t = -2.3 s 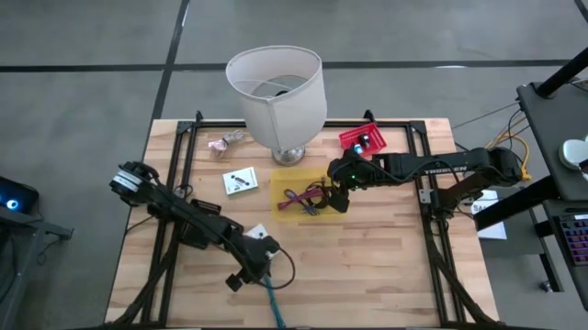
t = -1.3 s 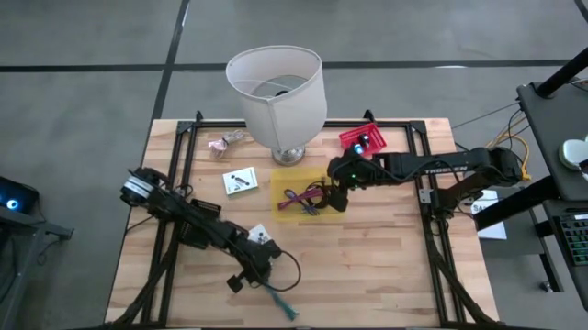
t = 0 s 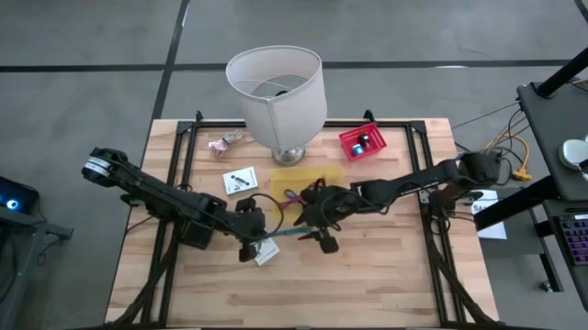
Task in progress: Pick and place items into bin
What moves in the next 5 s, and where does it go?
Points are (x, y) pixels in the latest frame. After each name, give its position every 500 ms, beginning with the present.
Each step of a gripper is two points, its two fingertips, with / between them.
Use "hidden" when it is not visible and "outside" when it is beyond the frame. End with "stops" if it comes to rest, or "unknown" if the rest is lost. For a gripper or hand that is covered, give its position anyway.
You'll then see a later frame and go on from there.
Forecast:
teal bundled cable: (289, 232) (290, 232) (291, 231) (292, 229) (302, 205) (310, 204) (314, 206) stops
robot's left gripper: (269, 236)/(269, 237) (272, 235)/(272, 235) (275, 235)/(275, 235) (274, 234)/(274, 235) (274, 229)/(274, 239) (274, 228)/(274, 240) (270, 235)/(267, 246) (269, 240)/(264, 250) (270, 232)/(264, 242) (272, 228)/(265, 238) (276, 230)/(270, 239)
robot's right gripper: (298, 238)/(294, 226) (301, 239)/(295, 223) (302, 234)/(299, 222) (304, 229)/(303, 228) (315, 206)/(315, 206) (317, 202)/(319, 194) stops

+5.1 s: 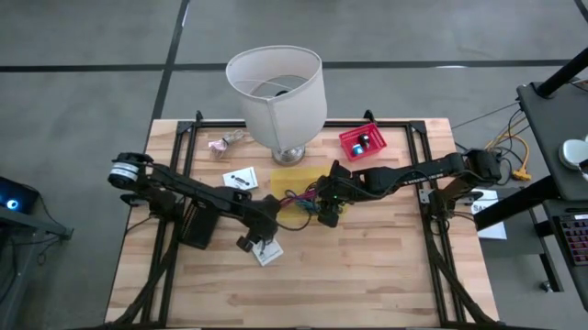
robot's left gripper: (278, 230)/(272, 239) (280, 230)/(273, 239) (282, 236)/(274, 245) (287, 235)/(279, 244) (286, 235)/(279, 244) (287, 238)/(281, 245) (278, 247)/(277, 249) stops

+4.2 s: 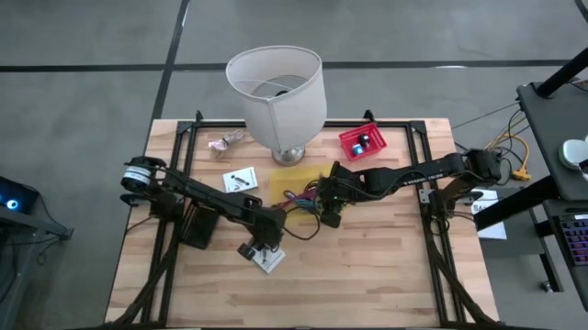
white adapter box: (266, 255) (267, 255) (265, 253) (252, 245) (232, 225) (212, 208) (201, 214) (199, 216) (199, 218) (198, 222) hidden
robot's left gripper: (278, 243)/(273, 249) (278, 245)/(274, 250) (273, 245)/(272, 245) (260, 235)/(259, 235) (233, 214)/(233, 214) (205, 201)/(205, 201) (195, 208)/(195, 208) (192, 214)/(192, 215) (191, 215)/(191, 215) (189, 215)/(195, 217) (206, 194)/(215, 200)
robot's right gripper: (320, 202)/(322, 196) (320, 202)/(322, 196) (321, 202)/(322, 196) (321, 202)/(322, 197) (319, 201)/(320, 196) (314, 193)/(315, 189) (314, 190)/(315, 186) stops

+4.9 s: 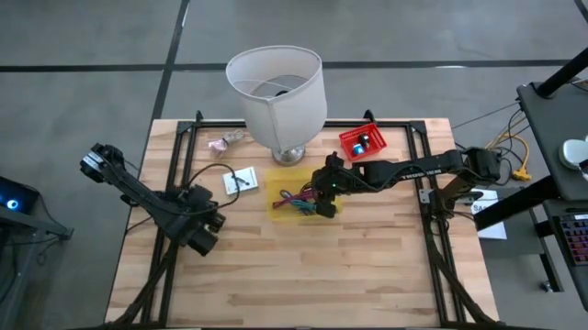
white adapter box: (240, 181) (240, 181) (240, 181) (240, 181) (243, 179) (242, 180) (241, 180) (227, 180) (206, 192) (201, 202) (197, 211)
robot's left gripper: (202, 201)/(211, 207) (222, 184)/(229, 191) (237, 190)/(240, 200) (242, 187)/(244, 197) (245, 188)/(248, 196) (245, 195)/(245, 195) (246, 189)/(246, 189) (234, 190)/(234, 190) (219, 198)/(219, 198) (215, 217)/(215, 217) (206, 224)/(206, 224)

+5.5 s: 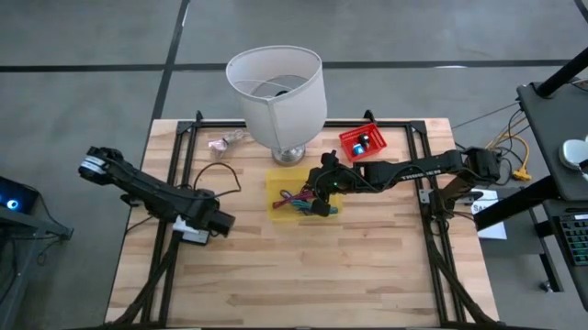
robot's left gripper: (205, 225)/(205, 225) (204, 225)/(210, 226) (256, 205)/(258, 207) (266, 191)/(266, 191) (235, 179)/(235, 179) (219, 182)/(219, 182) (224, 190)/(224, 190) (226, 191)/(226, 191) (228, 194)/(228, 194) stops
robot's right gripper: (305, 187)/(305, 184) (305, 187)/(305, 184) (305, 187)/(305, 185) (304, 192)/(304, 189) (313, 181)/(313, 178) (325, 182)/(326, 180) (343, 182)/(343, 181) (357, 197)/(357, 197) (371, 190)/(371, 190) stops

